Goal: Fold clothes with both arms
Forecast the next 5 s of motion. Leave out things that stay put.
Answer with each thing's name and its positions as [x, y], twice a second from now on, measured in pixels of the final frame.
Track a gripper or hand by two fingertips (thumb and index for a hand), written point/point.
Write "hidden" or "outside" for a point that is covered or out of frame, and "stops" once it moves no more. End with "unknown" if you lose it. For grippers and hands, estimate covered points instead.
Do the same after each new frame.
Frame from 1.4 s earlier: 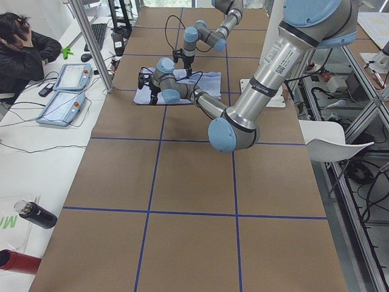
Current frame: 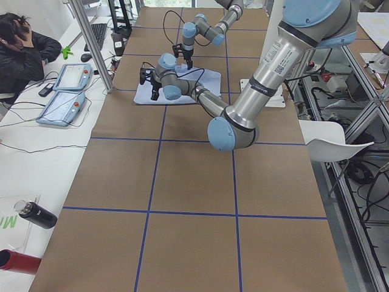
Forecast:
human hand on the left: [22, 35]/[27, 27] [22, 35]/[27, 27] [22, 34]/[26, 26] [22, 34]/[27, 26] [22, 34]/[27, 27] [23, 35]/[28, 27] [24, 35]/[28, 28] [22, 34]/[25, 27] [19, 31]/[21, 24] [18, 34]/[19, 30] [18, 45]/[21, 48]
human hand on the right: [42, 61]/[43, 65] [42, 61]/[43, 65] [42, 61]/[43, 65] [42, 61]/[43, 65] [42, 61]/[43, 65] [42, 61]/[43, 65] [42, 61]/[43, 65] [42, 61]/[43, 65] [41, 61]/[43, 66] [38, 61]/[39, 66] [30, 60]/[31, 66]
robot's left gripper: [152, 99]/[153, 85] [154, 97]/[154, 84] [171, 95]/[170, 81] [200, 94]/[197, 81] [213, 97]/[209, 86] [212, 95]/[210, 88] [210, 97]/[208, 91] [211, 100]/[208, 91] [217, 100]/[214, 91] [218, 100]/[215, 93] [215, 96]/[215, 96]
robot's right gripper: [190, 70]/[186, 60] [190, 64]/[186, 55] [193, 60]/[189, 52] [197, 56]/[193, 49] [198, 56]/[195, 49] stops

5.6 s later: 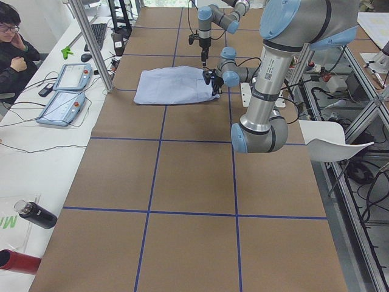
human hand on the left: [22, 60]/[26, 65] [27, 71]/[28, 75] [28, 77]/[30, 79] [28, 77]/[29, 80] [28, 78]/[29, 80] [28, 78]/[29, 80] [28, 78]/[30, 80] [29, 76]/[31, 78] stops
human hand on the right: [14, 40]/[16, 34] [18, 43]/[21, 38] [22, 45]/[24, 41] [24, 45]/[26, 43] outside outside outside outside [31, 67]/[35, 72] stops
robot's right gripper: [205, 66]/[207, 60] [211, 74]/[215, 68] [212, 77]/[216, 70] [213, 79]/[217, 71] [216, 80]/[220, 72] [217, 81]/[221, 73] [217, 82]/[221, 74] [217, 80]/[220, 75] [216, 77]/[217, 76] [216, 76]/[216, 76] [219, 72]/[220, 72]

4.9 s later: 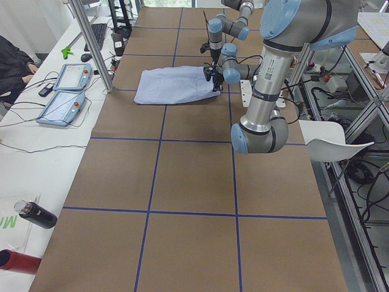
light blue shirt: [177, 85] [189, 84] [192, 84] [195, 85] [196, 85] [192, 86] [187, 87] [184, 87] stops
robot's left gripper: [214, 91]/[214, 91] [226, 84]/[226, 84] [238, 79]/[238, 78] [234, 75]/[234, 75] [213, 76]/[213, 76] [196, 81]/[195, 81] [180, 85]/[180, 85] [173, 90]/[173, 90] [168, 94]/[168, 93] [162, 94]/[162, 93] [155, 97]/[151, 87]
robot's right gripper: [218, 73]/[218, 73] [228, 65]/[228, 64] [238, 55]/[239, 55] [225, 48]/[226, 48] [208, 53]/[209, 53] [197, 55]/[198, 55] [188, 61]/[188, 61] [179, 67]/[180, 67] [175, 70]/[176, 70] [172, 72]/[175, 70] [167, 71]/[175, 66]

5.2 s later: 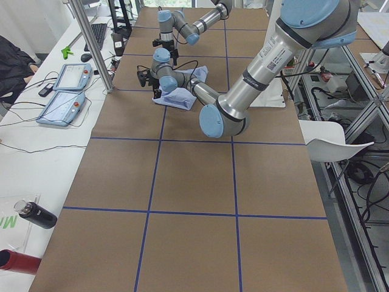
robot's left gripper: [155, 99]/[150, 87] [152, 104]/[148, 92] [151, 105]/[147, 93] [151, 106]/[147, 94] [153, 107]/[151, 94] [159, 109]/[159, 95] [153, 125]/[158, 112] [149, 159]/[158, 144] [149, 186]/[160, 167] [155, 218]/[163, 196] [157, 230]/[163, 208]
robot's right gripper: [168, 71]/[176, 66] [178, 83]/[184, 78] [170, 88]/[176, 82] [157, 82]/[164, 75] [151, 70]/[156, 63] [156, 45]/[158, 38] [164, 24]/[164, 18] [177, 13]/[175, 8] [187, 6]/[187, 2] [194, 7]/[194, 2] [195, 6]/[195, 2]

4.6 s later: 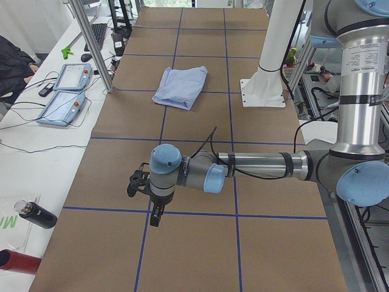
robot's left gripper: [156, 222]/[163, 201] [157, 227]/[163, 205] [166, 214]/[168, 192] [169, 211]/[171, 189] [170, 209]/[172, 187] [170, 208]/[171, 186] stops

